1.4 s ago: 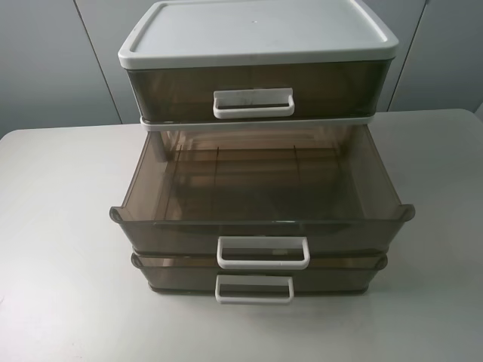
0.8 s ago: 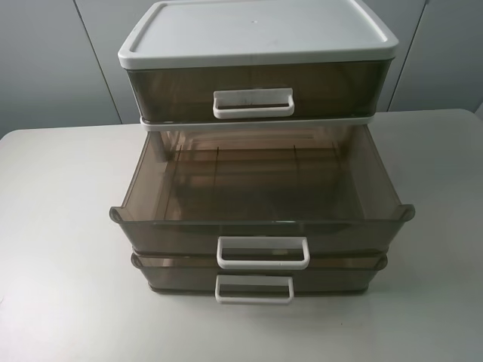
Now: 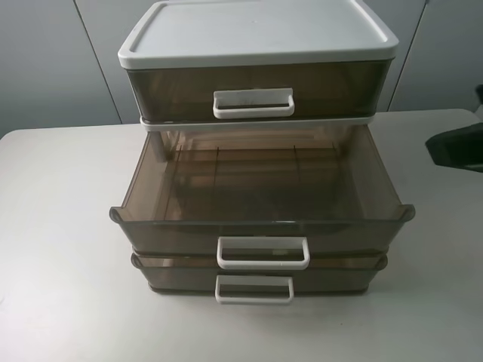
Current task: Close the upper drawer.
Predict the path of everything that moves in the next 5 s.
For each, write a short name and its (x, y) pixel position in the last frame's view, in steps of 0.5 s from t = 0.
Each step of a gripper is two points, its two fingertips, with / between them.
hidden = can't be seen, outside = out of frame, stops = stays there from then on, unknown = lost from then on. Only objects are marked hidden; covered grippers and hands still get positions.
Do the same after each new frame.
translucent brown drawer with white handle: (260, 193) (260, 193) (260, 193) (258, 191) (254, 186) (250, 180) (253, 168) (255, 158) (256, 151) (256, 145) (257, 142)
black robot gripper: outside outside outside (242, 343)/(314, 360) (245, 337)/(299, 359) (249, 331)/(285, 356) (250, 298)/(281, 326) (249, 269)/(277, 299) (248, 247)/(272, 274) (248, 226)/(268, 252) (251, 219)/(272, 244)

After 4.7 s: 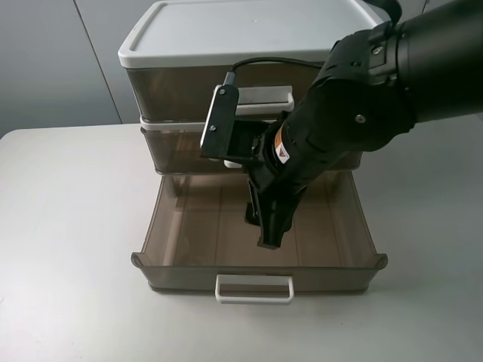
black robot gripper: (248, 220)/(268, 246) (249, 219)/(270, 246) (240, 221)/(262, 251) (233, 214)/(255, 245) (228, 200)/(252, 231) (224, 187)/(249, 216) (223, 181)/(249, 210) (293, 201)/(329, 203) outside outside outside

